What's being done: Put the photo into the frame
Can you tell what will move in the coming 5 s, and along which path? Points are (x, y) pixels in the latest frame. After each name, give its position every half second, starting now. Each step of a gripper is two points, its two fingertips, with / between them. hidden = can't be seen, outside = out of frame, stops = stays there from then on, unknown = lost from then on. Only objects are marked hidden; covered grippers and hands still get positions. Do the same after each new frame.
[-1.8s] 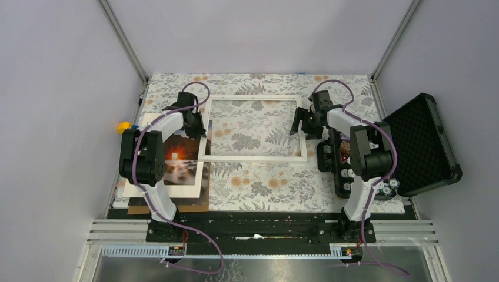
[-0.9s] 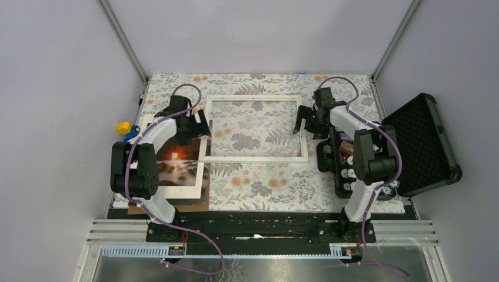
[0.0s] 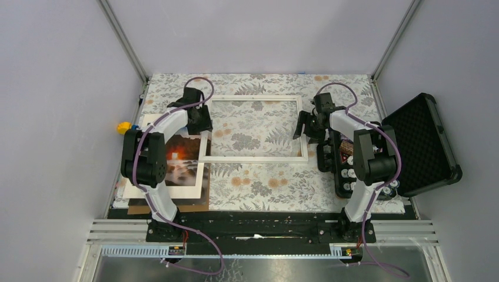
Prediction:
robot's left gripper: (199, 133)/(210, 130) (199, 138)/(206, 136) (201, 138)/(205, 138) (201, 139)/(205, 137) (199, 139)/(206, 137) (196, 143)/(214, 136) (203, 152)/(220, 143) (222, 170)/(239, 161) (241, 170)/(259, 165) (186, 118)/(203, 107) (190, 126)/(205, 115)
robot's right gripper: (295, 138)/(309, 142) (294, 139)/(309, 143) (294, 139)/(308, 143) (293, 139)/(308, 143) (293, 139)/(308, 143) (291, 137)/(307, 142) (291, 133)/(306, 139) (285, 107)/(299, 113) (284, 96)/(301, 102) (271, 142)/(287, 152) (267, 147)/(280, 158)

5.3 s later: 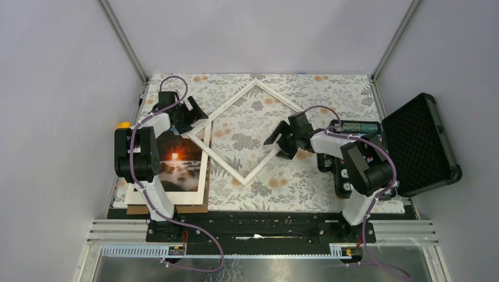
white picture frame: (249, 132) (252, 133) (254, 134) (255, 134) (255, 134) (265, 133) (270, 132) stops
robot's left gripper: (194, 128)/(208, 117) (237, 144)/(249, 133) (196, 132)/(210, 120) (188, 147)/(201, 134) (187, 148)/(199, 133) (187, 146)/(199, 131) (187, 145)/(199, 130) (190, 131)/(206, 121) (186, 118)/(204, 111) (192, 116)/(210, 112) (192, 116)/(210, 112)
robot's right gripper: (265, 143)/(276, 154) (287, 140)/(300, 150) (275, 158)/(290, 167) (270, 172)/(280, 177) (269, 173)/(275, 175) (290, 170)/(290, 171) (301, 164)/(306, 165) (288, 145)/(308, 147) (220, 174)/(230, 177) (209, 180)/(214, 181) (205, 177)/(205, 177)

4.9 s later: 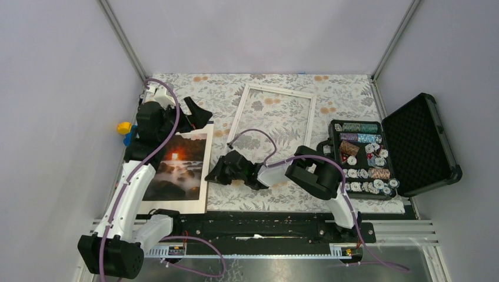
cream mat board: (171, 167) (175, 165) (176, 163) (176, 162) (172, 157) (216, 132) (248, 117) (256, 112) stops
robot's left gripper: (192, 116)/(210, 112) (188, 136)/(206, 127) (191, 174)/(203, 159) (197, 175)/(207, 160) (196, 149)/(206, 135) (198, 128)/(209, 119) (217, 110)/(235, 114) (228, 112)/(243, 122) (240, 114)/(257, 130) (249, 116)/(254, 120) (247, 110)/(247, 110)
robot's right gripper: (206, 178)/(207, 178) (211, 175)/(211, 175) (213, 171)/(214, 172) (209, 172)/(212, 173) (205, 163)/(205, 163) (239, 127)/(239, 127) (264, 111)/(264, 111) (274, 93)/(274, 93) (277, 96)/(277, 96) (276, 94)/(276, 94) (276, 85)/(290, 102)

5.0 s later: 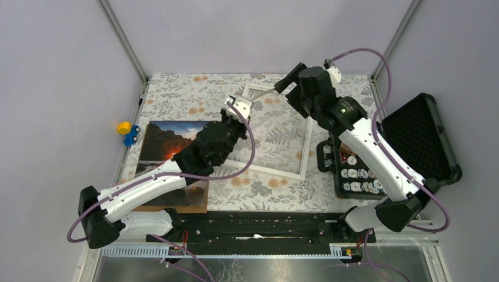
cream mat board: (256, 109) (259, 119) (262, 129) (263, 132) (262, 131) (264, 131) (267, 130) stops
robot's left gripper: (247, 109)/(247, 109) (225, 99)/(225, 99) (227, 138)/(227, 138) (229, 136)/(229, 136) (228, 139)/(228, 139) (230, 148)/(231, 139) (208, 159)/(221, 144) (206, 156)/(223, 144) stops
robot's right gripper: (277, 85)/(294, 101) (302, 90)/(326, 94) (294, 133)/(313, 139) (291, 152)/(303, 164) (281, 163)/(285, 174) (286, 160)/(286, 160) (294, 162)/(294, 162) (294, 157)/(294, 157) stops

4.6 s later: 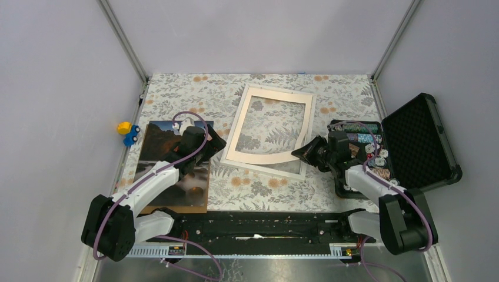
robot's left gripper: (207, 153)/(224, 142) (208, 153)/(224, 142) (208, 154)/(225, 142) (209, 153)/(225, 142) (209, 152)/(226, 142) (218, 146)/(236, 140) (226, 146)/(243, 140) (234, 146)/(249, 140) (195, 134)/(213, 126) (173, 168)/(187, 153) (176, 171)/(187, 154)
robot's right gripper: (293, 153)/(293, 153) (292, 156)/(292, 156) (294, 153)/(294, 153) (290, 155)/(290, 155) (290, 153)/(300, 159) (300, 154)/(312, 158) (293, 163)/(299, 165) (290, 134)/(302, 139) (272, 136)/(286, 140) (217, 172)/(229, 175) (203, 183)/(213, 187)

